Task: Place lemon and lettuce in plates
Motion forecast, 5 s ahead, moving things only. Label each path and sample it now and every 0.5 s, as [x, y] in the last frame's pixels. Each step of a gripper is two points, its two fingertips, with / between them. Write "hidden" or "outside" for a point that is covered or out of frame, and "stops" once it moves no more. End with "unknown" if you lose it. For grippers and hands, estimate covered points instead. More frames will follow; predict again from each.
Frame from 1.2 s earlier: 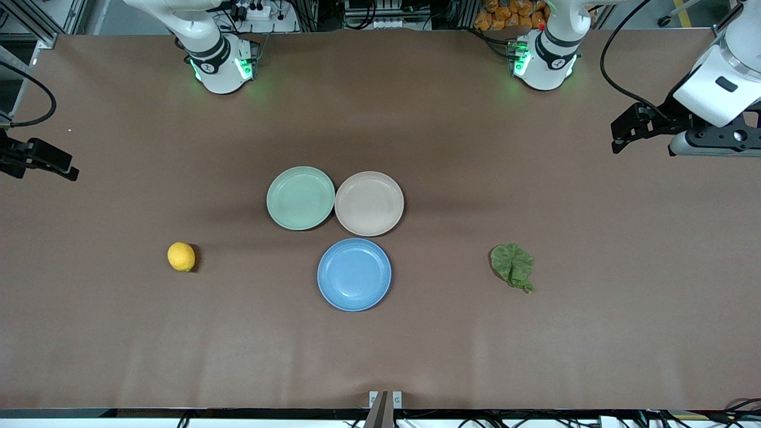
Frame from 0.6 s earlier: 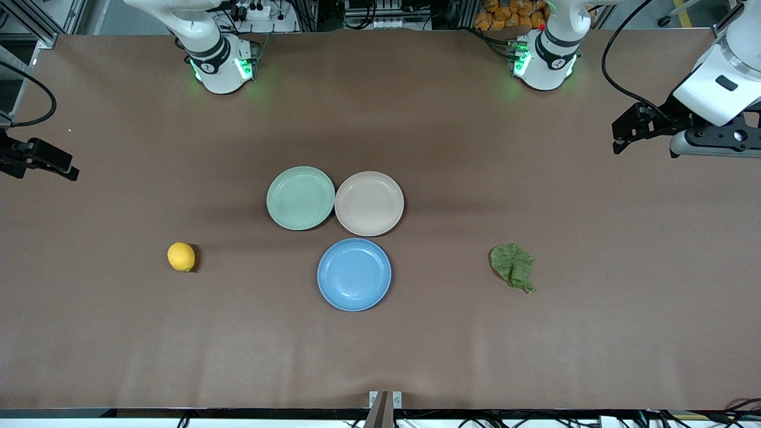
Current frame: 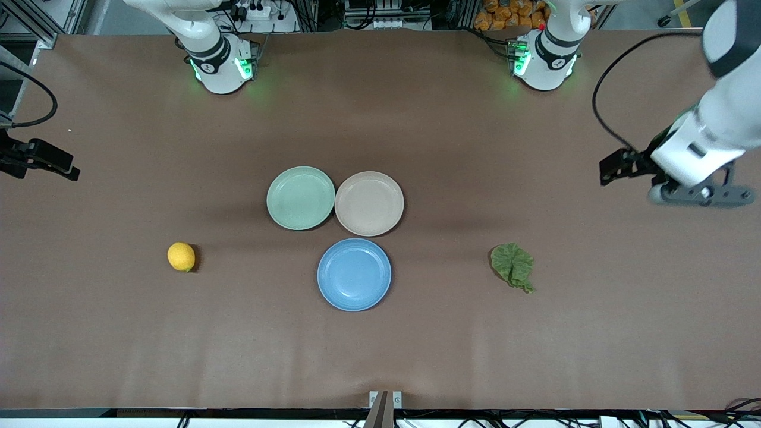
yellow lemon: [181, 257] [181, 257] [181, 257] [181, 257] [181, 257] [181, 257] [182, 260] [189, 261] [209, 263] [228, 266] [253, 269]
green lettuce leaf: [512, 265] [512, 265] [512, 265] [512, 265] [512, 265] [512, 265] [512, 265] [511, 262] [507, 256] [503, 249] [490, 238]
robot's left gripper: [603, 183]/[650, 185] [573, 228]/[614, 230] [535, 254]/[572, 258] [511, 261]/[545, 266] [508, 268]/[541, 275] [504, 266]/[535, 272] [501, 265]/[531, 271] [511, 270]/[525, 273] [515, 273]/[516, 273] [505, 268]/[506, 268] [495, 241]/[497, 242]
robot's right gripper: [27, 174]/[76, 176] [48, 187]/[94, 189] [85, 214]/[126, 212] [119, 233]/[156, 229] [143, 245]/[177, 241] [158, 255]/[190, 251] [168, 258]/[199, 254] [174, 259]/[196, 256] [172, 258]/[194, 255] [191, 266]/[214, 261] [246, 264]/[269, 260]

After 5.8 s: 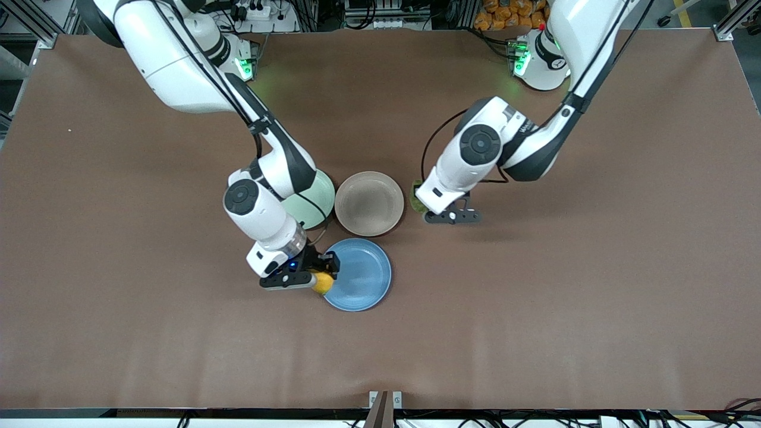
yellow lemon: [321, 281] [341, 273] [350, 270] [352, 269] [349, 263] stops
green lettuce leaf: [428, 200] [402, 189] [383, 189] [374, 192] stops
robot's left gripper: [431, 201]/[432, 201] [407, 188]/[409, 188] [387, 188]/[389, 188] [373, 185]/[376, 185] [364, 191]/[390, 190] [405, 233]/[438, 225] [461, 265]/[494, 254] [523, 287]/[557, 274] [556, 276]/[589, 262] [564, 235]/[597, 226] [546, 207]/[582, 200]
robot's right gripper: [313, 279]/[335, 277] [333, 271]/[355, 269] [341, 268]/[361, 265] [334, 270]/[364, 265] [334, 267]/[364, 266] [300, 273]/[332, 274] [229, 271]/[263, 269] [168, 251]/[203, 247] [116, 234]/[153, 232] [82, 204]/[122, 204] [42, 177]/[88, 178]

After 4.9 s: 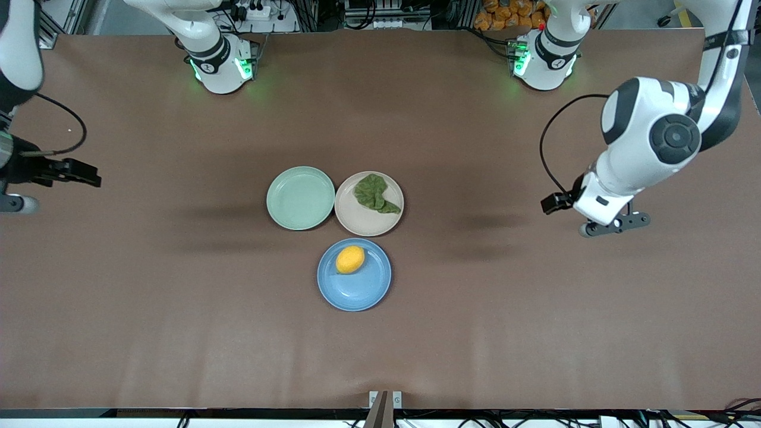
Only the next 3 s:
robot's left gripper: [548, 211]/[583, 204] [557, 200]/[595, 194] [575, 193]/[618, 187] [586, 165]/[634, 163] [594, 141]/[644, 140] [602, 139]/[652, 139] [605, 140]/[656, 141]
robot's right gripper: [53, 182]/[97, 182] [22, 174]/[71, 175] stops

